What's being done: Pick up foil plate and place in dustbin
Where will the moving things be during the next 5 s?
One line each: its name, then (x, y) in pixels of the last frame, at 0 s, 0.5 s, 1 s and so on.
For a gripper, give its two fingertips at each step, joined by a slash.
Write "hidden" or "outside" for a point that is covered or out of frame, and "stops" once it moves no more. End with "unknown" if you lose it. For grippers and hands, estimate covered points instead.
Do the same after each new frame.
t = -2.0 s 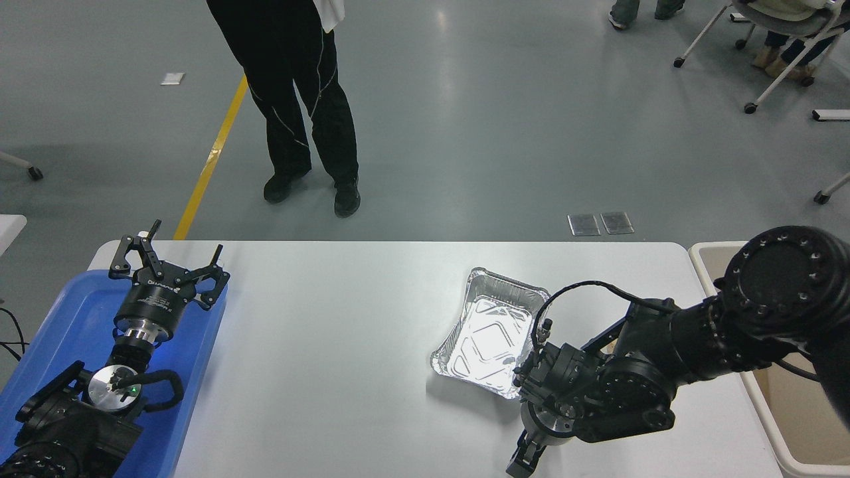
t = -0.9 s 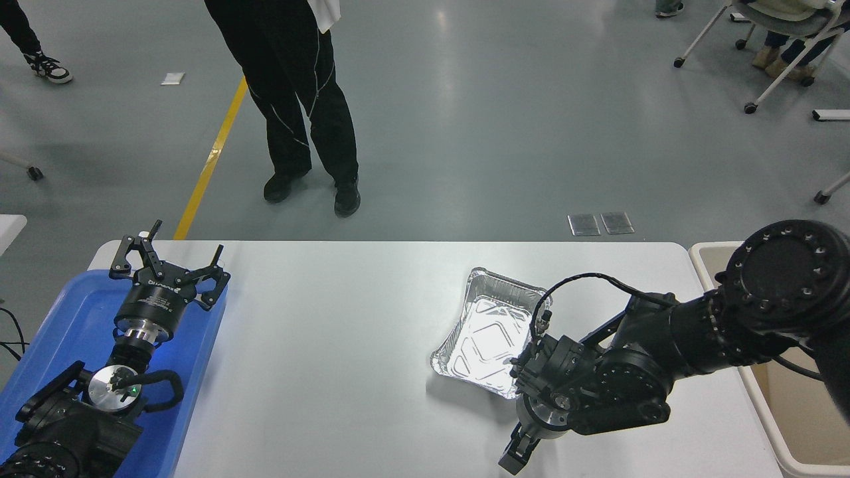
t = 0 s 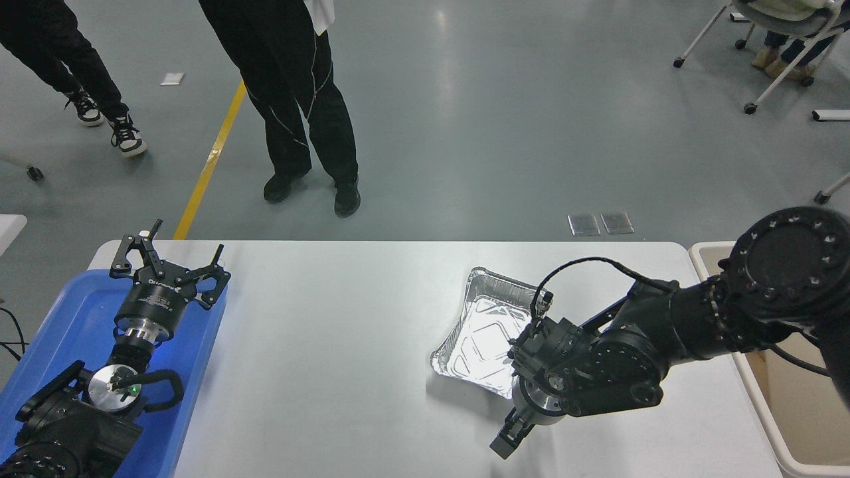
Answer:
robot's right gripper: (505, 436)/(538, 392) (494, 381)/(544, 356) (521, 278)/(589, 277) (538, 200)/(613, 216) (537, 233)/(611, 247) (529, 264)/(590, 278) (528, 292)/(580, 310) (523, 323)/(570, 344) (523, 345)/(546, 356) (530, 348)/(530, 348) (508, 344)/(508, 344)

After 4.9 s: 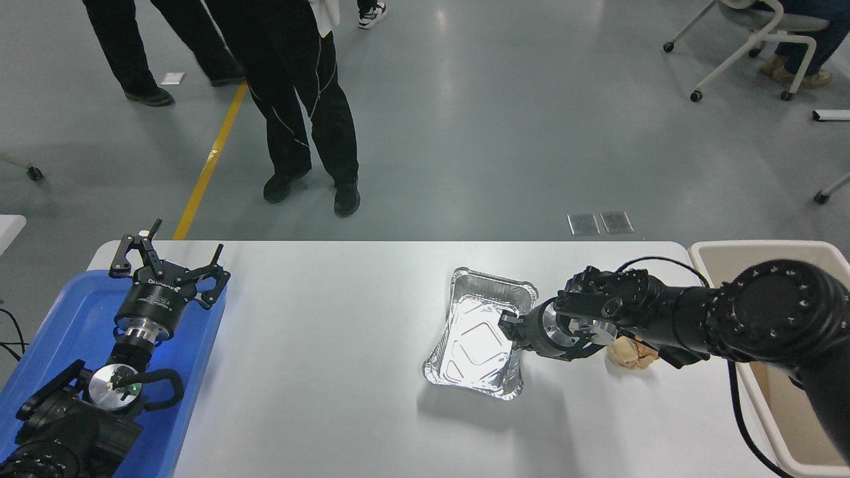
foil tray: (481, 335) (498, 315) (518, 302) (538, 285) (626, 243) (743, 219) (816, 287) (840, 330) (840, 341) (792, 390) (776, 427)
robot's right gripper: (518, 345)/(518, 345) (539, 314)/(539, 314) (565, 290)/(565, 290) (581, 270)/(581, 270) (640, 244)/(640, 244) (797, 244)/(797, 244) outside outside outside outside outside

